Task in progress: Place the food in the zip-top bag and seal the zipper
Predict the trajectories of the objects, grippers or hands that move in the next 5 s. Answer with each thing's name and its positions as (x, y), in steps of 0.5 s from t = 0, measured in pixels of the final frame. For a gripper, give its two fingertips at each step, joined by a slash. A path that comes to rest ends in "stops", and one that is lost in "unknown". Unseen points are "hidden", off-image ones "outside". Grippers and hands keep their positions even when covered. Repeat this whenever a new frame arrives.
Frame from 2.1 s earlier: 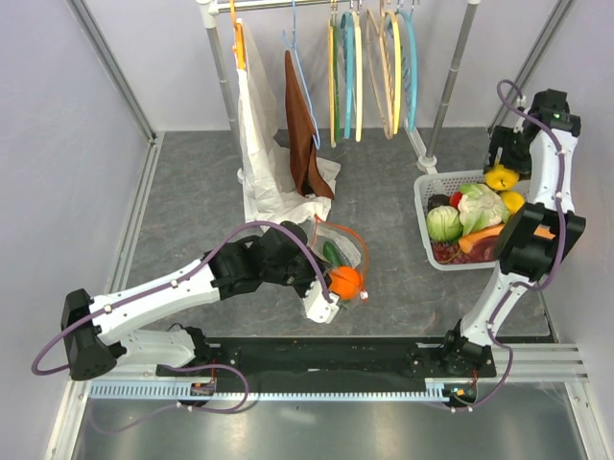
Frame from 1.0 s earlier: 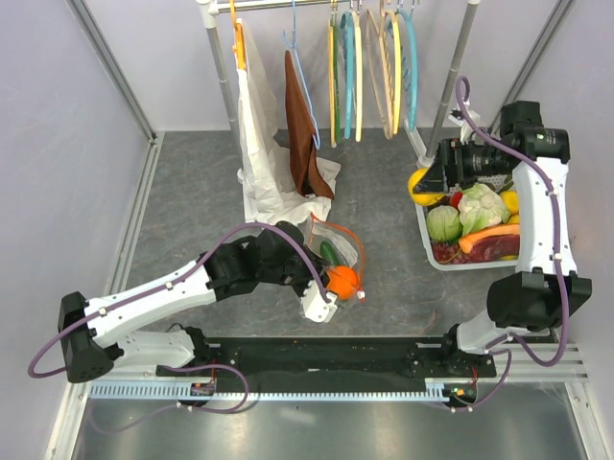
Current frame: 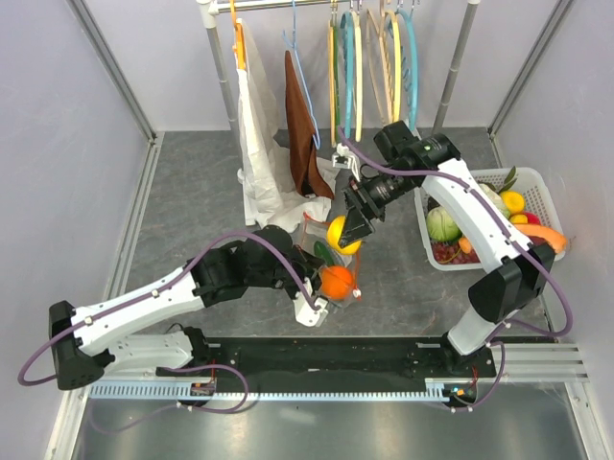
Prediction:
yellow apple: (343, 235) (332, 245) (332, 247) (319, 257) (295, 239) (295, 268) (300, 262) (308, 256) (320, 272) stops
clear zip-top bag with orange zipper: (330, 262) (330, 264) (334, 269) (330, 271) (311, 243) (311, 251) (317, 249) (323, 250) (328, 258) (333, 260) (340, 265)
orange: (336, 282) (335, 285) (338, 284) (337, 282) (321, 255) (326, 254) (329, 253) (334, 256) (349, 263) (348, 267) (348, 274)
green cucumber: (329, 265) (328, 269) (333, 285) (329, 299) (324, 269) (328, 276) (336, 272) (346, 264) (352, 248) (361, 254) (369, 262)
robot's left gripper: (325, 264)/(325, 264) (326, 263)/(326, 263) (329, 259)/(329, 259) (326, 255)/(326, 255) (308, 231)/(308, 231) (307, 230)/(307, 230) (311, 227)/(311, 227) (301, 225)/(307, 261) (320, 228)/(327, 270) (337, 237)/(338, 242) (334, 243)/(334, 243)
robot's right gripper: (339, 244)/(344, 231) (327, 257)/(334, 237) (326, 256)/(335, 229) (326, 239)/(337, 207) (357, 237)/(371, 210) (349, 258)/(361, 235) (348, 241)/(349, 239) (353, 233)/(353, 233) (353, 233)/(353, 233) (351, 237)/(351, 237) (355, 248)/(355, 242)

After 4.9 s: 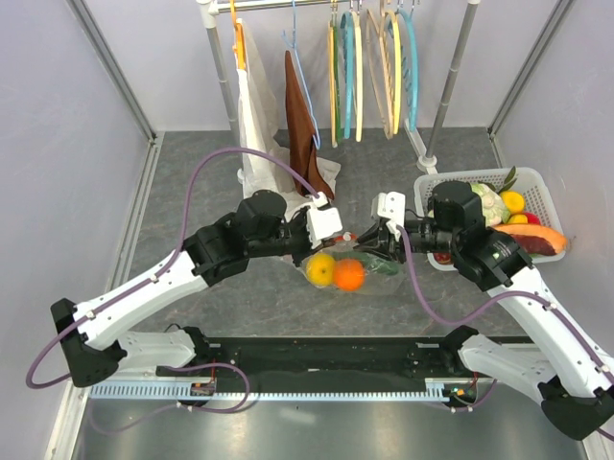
robot's left gripper: (335, 242)/(335, 242) (334, 245)/(334, 245) (334, 246)/(334, 246) (333, 235)/(337, 255) (344, 231)/(347, 251) (349, 237)/(351, 246) (350, 244)/(350, 245) (343, 245)/(343, 245) (330, 248)/(330, 248) (310, 258)/(310, 258) (292, 263)/(292, 263)

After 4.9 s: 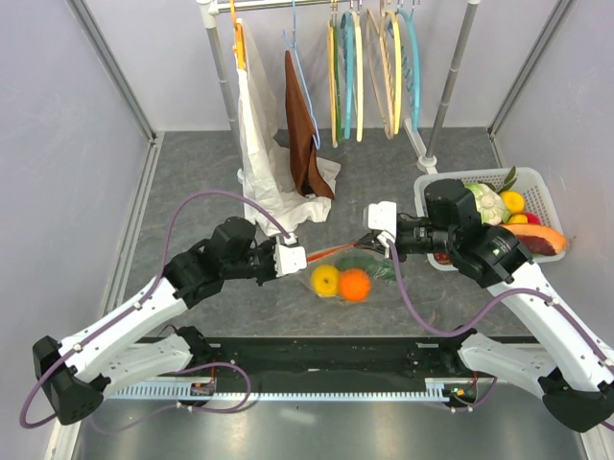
yellow apple: (326, 281) (324, 284) (322, 286) (328, 287) (327, 286) (326, 283) (316, 247) (323, 249) (332, 242) stops
clear zip-top bag with orange zipper: (342, 273) (341, 275) (339, 277) (341, 276) (341, 275) (339, 272) (335, 247) (331, 251) (332, 274) stops
orange: (354, 285) (353, 287) (351, 290) (358, 287) (357, 286) (355, 285) (341, 258) (350, 256) (352, 267) stops
green cucumber: (366, 266) (367, 269) (367, 272) (369, 266) (369, 265) (366, 263) (356, 240) (354, 241) (352, 247) stops
robot's left gripper: (294, 262)/(294, 263) (278, 272)/(278, 272) (269, 275)/(269, 276) (278, 245)/(281, 273) (304, 252)/(304, 280) (313, 261)/(313, 261) (320, 224)/(320, 224) (321, 257)/(321, 257) (322, 288)/(327, 310) (297, 242)/(306, 280) (216, 216)/(246, 238)
robot's right gripper: (355, 244)/(355, 244) (356, 243)/(356, 243) (356, 244)/(356, 244) (355, 244)/(355, 244) (354, 243)/(354, 243) (354, 243)/(354, 243) (355, 247)/(367, 207) (363, 223)/(386, 186) (370, 223)/(395, 190) (378, 224)/(405, 196) (408, 222)/(442, 208)

